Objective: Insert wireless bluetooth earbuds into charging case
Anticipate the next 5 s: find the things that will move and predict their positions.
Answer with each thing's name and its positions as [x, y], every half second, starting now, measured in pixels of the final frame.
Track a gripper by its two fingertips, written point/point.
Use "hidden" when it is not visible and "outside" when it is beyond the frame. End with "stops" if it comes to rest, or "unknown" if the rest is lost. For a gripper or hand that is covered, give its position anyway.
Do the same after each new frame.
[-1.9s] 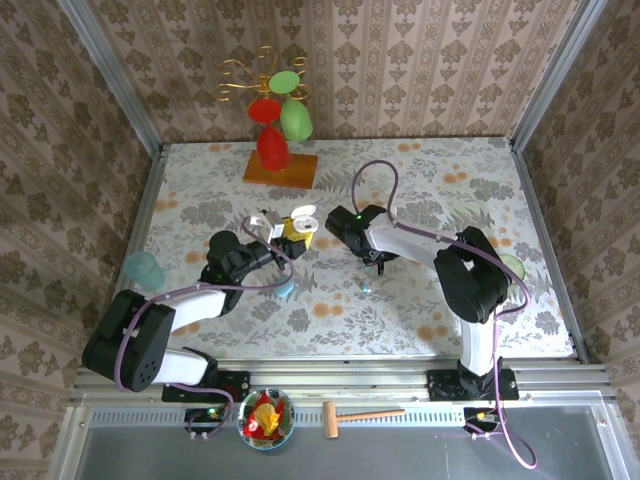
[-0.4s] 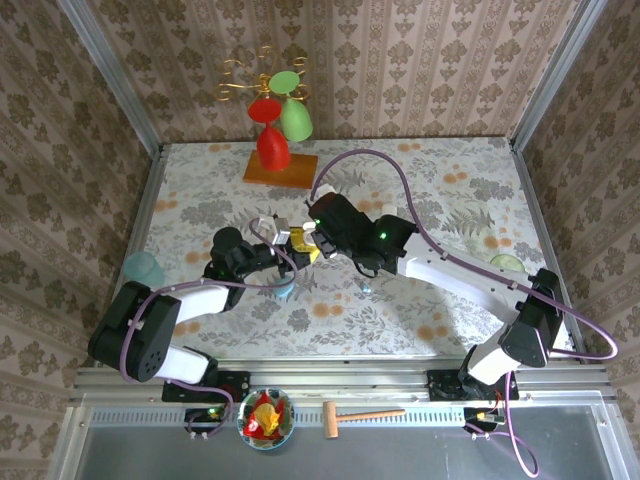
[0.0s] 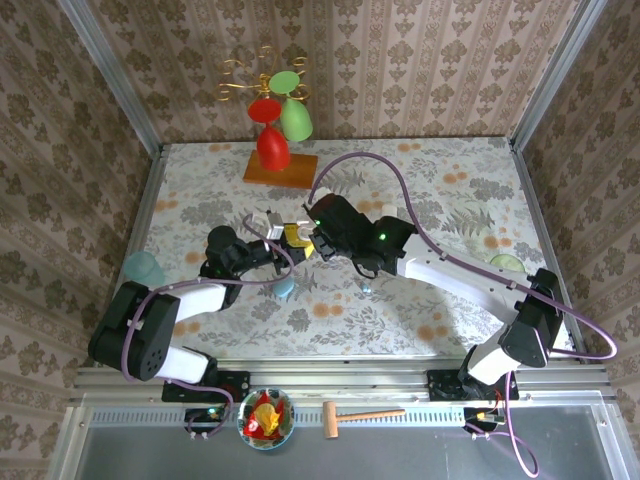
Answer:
white oval charging case: [307, 229] [307, 228] [307, 227] [308, 226] [309, 226] [310, 226] [302, 223] [299, 223] [296, 223] stops
white earbud: hidden hidden hidden hidden hidden [316, 231] [308, 228] [305, 228] [302, 227] stops
left gripper: [303, 226]/[314, 248] [303, 225]/[314, 247] [303, 225]/[314, 247] [303, 224]/[314, 246] [303, 223]/[315, 245] [303, 223]/[315, 243] [295, 221]/[308, 240] [292, 221]/[305, 240] [290, 221]/[303, 240] stops
right gripper: [314, 231]/[315, 236] [314, 230]/[315, 235] [313, 230]/[314, 235] [311, 229]/[313, 234] [317, 224]/[318, 232] [334, 215]/[332, 227] [345, 212]/[345, 225] [343, 215]/[344, 226] [338, 219]/[340, 228] [333, 222]/[336, 231] [332, 224]/[334, 229]

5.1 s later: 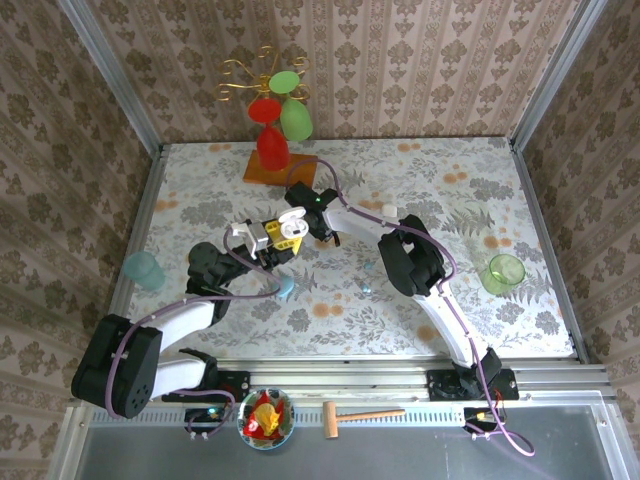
left gripper: [287, 221]/[301, 240] [286, 219]/[300, 238] [284, 215]/[299, 234] [284, 215]/[299, 233] [283, 214]/[297, 233] [283, 213]/[297, 232] [284, 214]/[298, 233] [288, 217]/[302, 236] [289, 216]/[305, 235] [288, 210]/[304, 228] [288, 204]/[307, 226]
right gripper: [332, 224]/[334, 229] [327, 222]/[329, 227] [349, 215]/[350, 220] [318, 217]/[319, 222] [287, 219]/[288, 224] [284, 219]/[285, 224] [285, 217]/[286, 222] [294, 206]/[295, 211] [298, 200]/[301, 209] [296, 201]/[303, 218] [290, 204]/[298, 222]

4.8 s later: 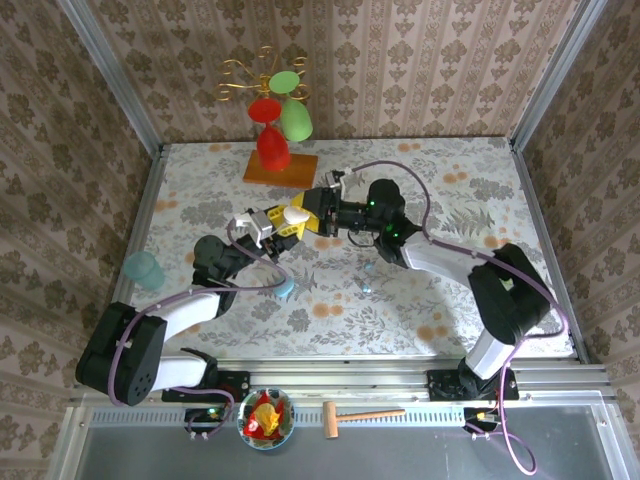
white oval charging case: [296, 215] [295, 217] [347, 216] [349, 213] [350, 209] stops
blue oval charging case: [284, 287] [284, 287] [284, 287] hidden hidden hidden hidden [299, 281] [300, 280] [301, 278] [305, 276]
left gripper: [288, 206]/[305, 224] [289, 200]/[309, 228] [286, 216]/[315, 248] [289, 240]/[307, 265] [292, 264]/[299, 283] [290, 273]/[290, 287] [278, 260]/[280, 271] [267, 246]/[270, 255] [262, 243]/[265, 252] [261, 248]/[265, 257] [266, 252]/[270, 262]
right gripper: [290, 202]/[298, 222] [290, 206]/[297, 221] [340, 205]/[346, 217] [345, 202]/[350, 214] [351, 200]/[354, 210] [348, 210]/[352, 221] [334, 241]/[338, 253] [319, 271]/[325, 285] [310, 281]/[316, 295] [304, 277]/[311, 290] [303, 272]/[308, 285]

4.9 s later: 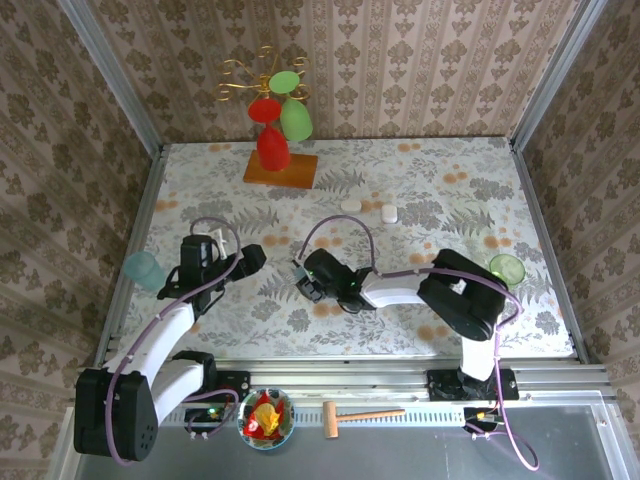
blue oval charging case: [302, 277] [316, 271] [330, 265] [338, 262] stops
left gripper: [260, 252]/[264, 261] [288, 250]/[292, 268] [315, 248]/[319, 276] [333, 248]/[337, 279] [334, 249]/[339, 278] [335, 250]/[340, 277] stops
right gripper: [299, 274]/[306, 286] [317, 264]/[318, 281] [334, 255]/[331, 275] [345, 249]/[338, 272] stops

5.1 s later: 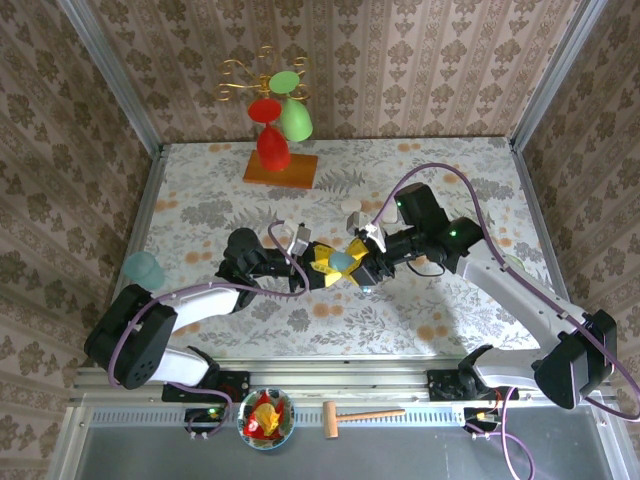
blue oval charging case: [342, 261] [341, 258] [342, 261] [338, 254] [319, 236] [315, 234] [305, 228] [294, 222] [293, 220] [290, 217] [281, 212]
left gripper: [337, 251]/[342, 274] [336, 249]/[342, 271] [336, 251]/[342, 274] [331, 246]/[338, 268] [313, 231]/[322, 251] [309, 227]/[319, 248] [298, 223]/[310, 243] [287, 218]/[300, 238] [286, 217]/[299, 236] [283, 215]/[297, 233] [275, 210]/[290, 227]
right gripper: [347, 248]/[341, 272] [345, 247]/[342, 268] [353, 233]/[349, 253] [357, 226]/[349, 252] [396, 211]/[379, 224] [372, 257]/[368, 270] [365, 267]/[362, 280] [357, 277]/[356, 290] [365, 278]/[364, 289] [371, 279]/[369, 289] [367, 282]/[366, 291]

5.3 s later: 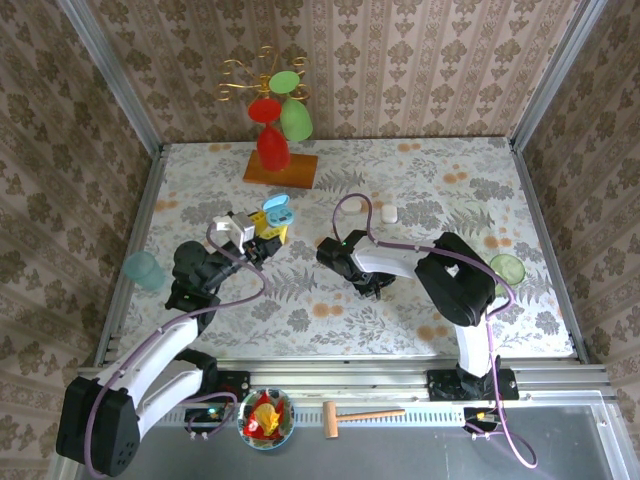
blue oval charging case: [278, 211] [277, 210] [275, 209] [275, 209] [277, 210] [284, 213] [293, 218] [301, 222] [309, 227] [319, 233] [327, 232]
blue earbud: hidden hidden hidden hidden hidden [370, 256] [366, 254] [358, 252] [351, 249] [337, 240] [328, 234]
left gripper: [272, 209]/[287, 226] [271, 208]/[286, 225] [269, 207]/[284, 224] [269, 208]/[284, 225] [271, 209]/[286, 226] [277, 211]/[293, 228] [286, 215]/[301, 232] [294, 219]/[308, 237] [302, 223]/[314, 242] [312, 227]/[324, 247] [321, 226]/[333, 247]
right gripper: [366, 283]/[365, 292] [366, 284]/[365, 292] [366, 286]/[365, 291] [366, 286]/[365, 291] [376, 266]/[375, 271] [376, 250]/[375, 254] [368, 246]/[366, 250] [360, 243]/[359, 247] [353, 240]/[352, 244] [340, 231]/[338, 236] [330, 227]/[328, 232]

